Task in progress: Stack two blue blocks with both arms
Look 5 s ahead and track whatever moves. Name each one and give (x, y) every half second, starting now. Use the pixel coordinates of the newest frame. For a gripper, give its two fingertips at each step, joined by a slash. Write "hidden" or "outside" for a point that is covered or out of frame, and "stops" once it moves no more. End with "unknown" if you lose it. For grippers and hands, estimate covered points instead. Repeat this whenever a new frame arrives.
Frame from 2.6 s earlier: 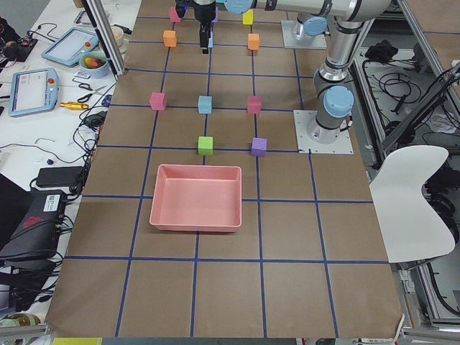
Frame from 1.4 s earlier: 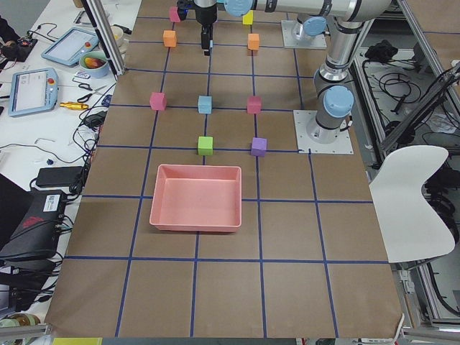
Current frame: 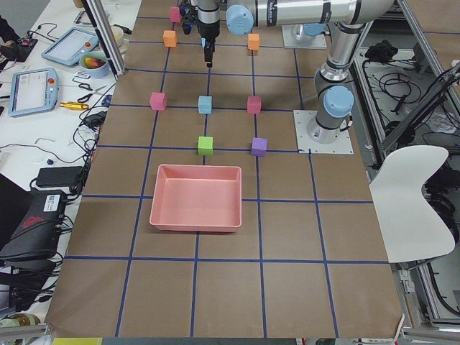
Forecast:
light blue block: (205, 105) (205, 105) (205, 105) (205, 105) (205, 105) (205, 105) (205, 105) (205, 105) (203, 104) (198, 100) (192, 93)
light blue block: (207, 40) (207, 40) (198, 42) (188, 44) (180, 47) (176, 54) (173, 62) (171, 66) stops
left gripper: (207, 43)/(207, 37) (207, 43)/(207, 38) (198, 45)/(198, 40) (188, 46)/(188, 41) (179, 49)/(180, 44) (176, 57)/(176, 51) (172, 65)/(173, 59) (170, 69)/(171, 64) (170, 69)/(170, 63) (169, 66)/(169, 59) (168, 62)/(169, 54)
right gripper: (209, 68)/(209, 59) (209, 70)/(209, 62) (208, 81)/(208, 72) (206, 92)/(206, 83) (205, 101)/(205, 93) (205, 105)/(205, 96) (204, 109)/(205, 99) (204, 110)/(205, 102) (202, 107)/(203, 101) (197, 104)/(198, 97) (191, 97)/(192, 91)

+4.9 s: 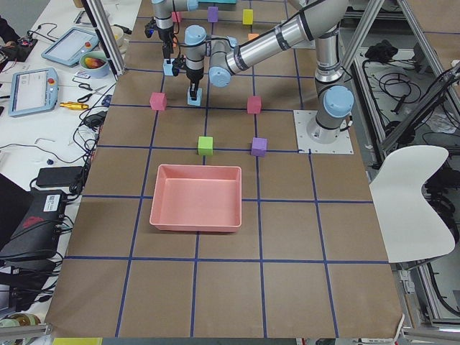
light blue block: (194, 96) (182, 79) (170, 62) (167, 56) stops
left gripper: (168, 64)/(169, 56) (167, 51)/(168, 44) (166, 38)/(166, 31) (167, 29)/(168, 23) (169, 25)/(170, 19) outside outside outside outside outside outside
right gripper: (193, 101)/(194, 94) (181, 83)/(182, 77) (168, 66)/(170, 59) (166, 60)/(167, 53) (166, 58)/(167, 52) (166, 59)/(167, 53) (167, 61)/(167, 54) (164, 57)/(165, 50) (160, 51)/(161, 44) (172, 51)/(172, 44) (186, 53)/(186, 45)

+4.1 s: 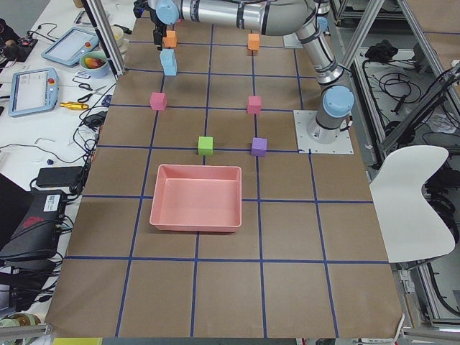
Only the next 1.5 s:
right gripper: (160, 50)/(160, 43) (174, 52)/(175, 44) (189, 53)/(189, 46) (203, 55)/(203, 47)

